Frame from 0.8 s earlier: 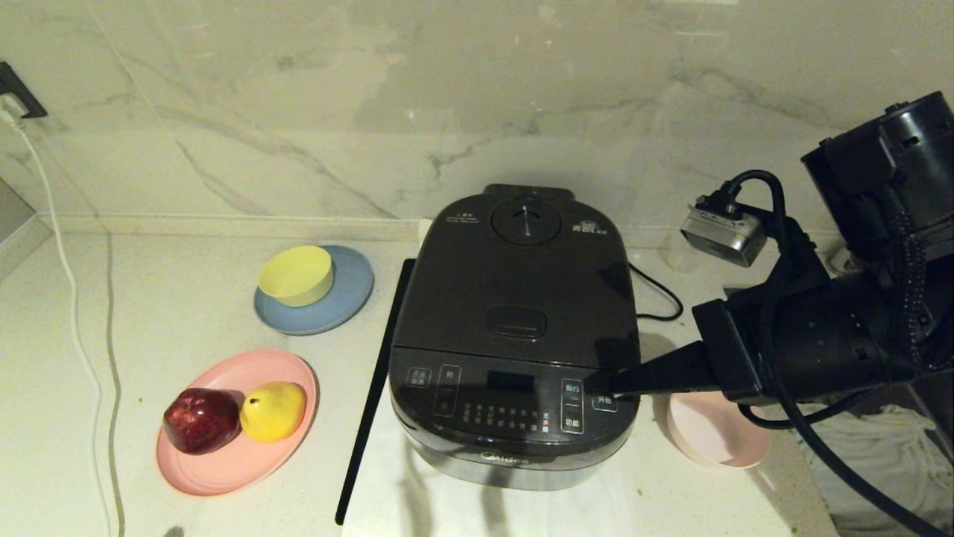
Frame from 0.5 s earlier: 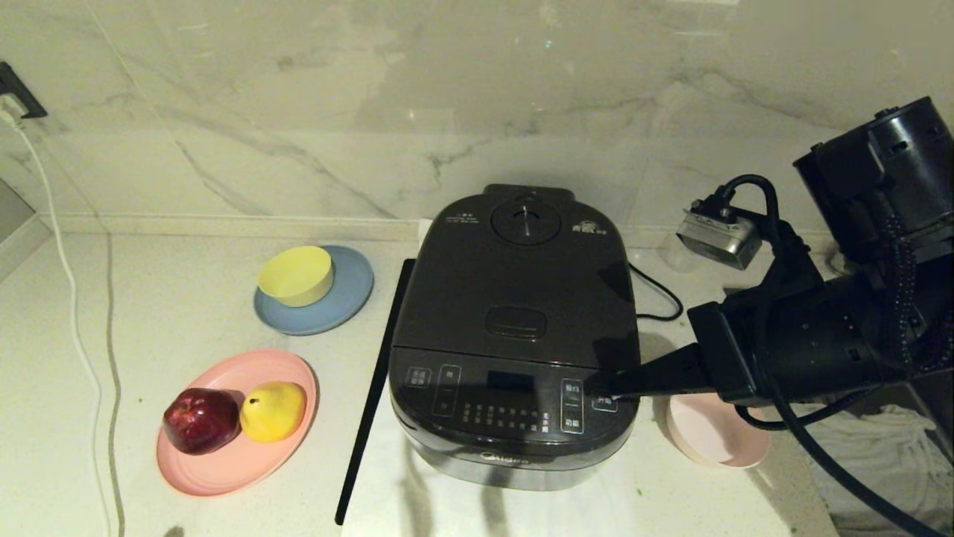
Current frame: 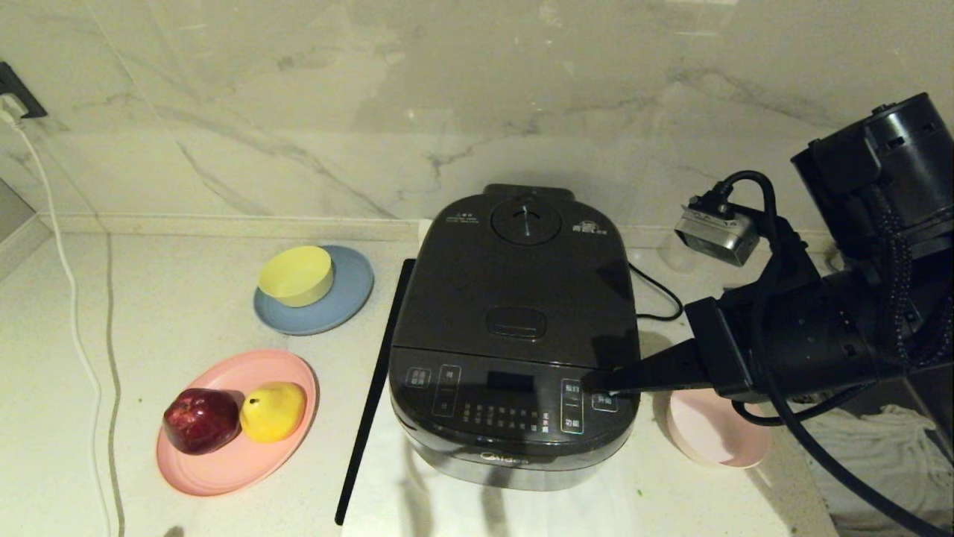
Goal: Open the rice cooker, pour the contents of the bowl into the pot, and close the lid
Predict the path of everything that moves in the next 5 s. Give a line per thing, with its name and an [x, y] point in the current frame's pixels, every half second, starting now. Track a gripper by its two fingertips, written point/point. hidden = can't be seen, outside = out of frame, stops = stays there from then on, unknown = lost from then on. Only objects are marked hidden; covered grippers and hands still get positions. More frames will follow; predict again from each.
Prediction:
robot's right gripper: [607, 386]/[608, 386] [606, 392]/[607, 392] [600, 392]/[601, 392] [599, 397]/[600, 397] [596, 397]/[597, 397] [591, 400]/[592, 400] [591, 407]/[592, 408] [591, 412]/[592, 412] [590, 415]/[591, 415] [588, 414]/[589, 414] [604, 367]/[605, 367]

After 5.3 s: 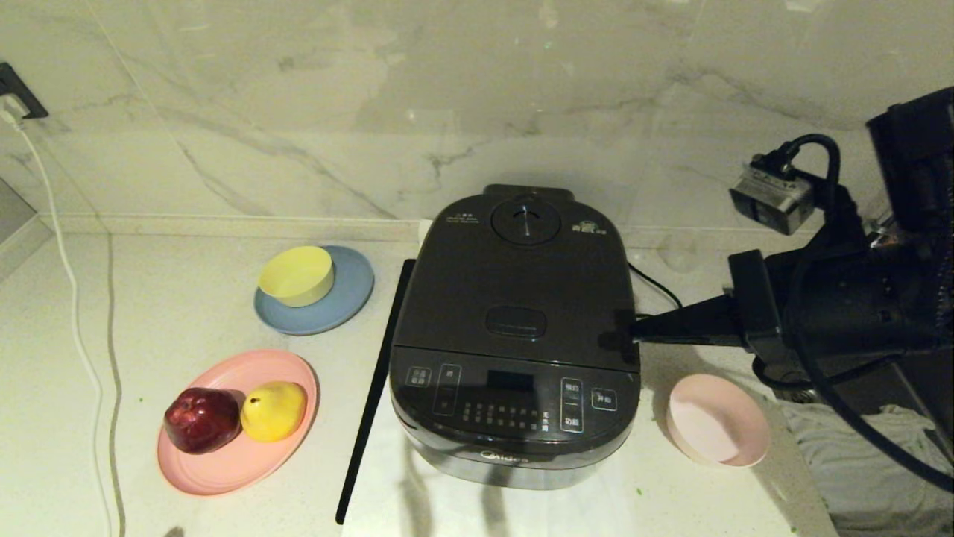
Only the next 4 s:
robot's right gripper: [633, 332]/[634, 333] [711, 257]/[713, 258] [839, 233]/[840, 233] outside outside outside outside outside outside

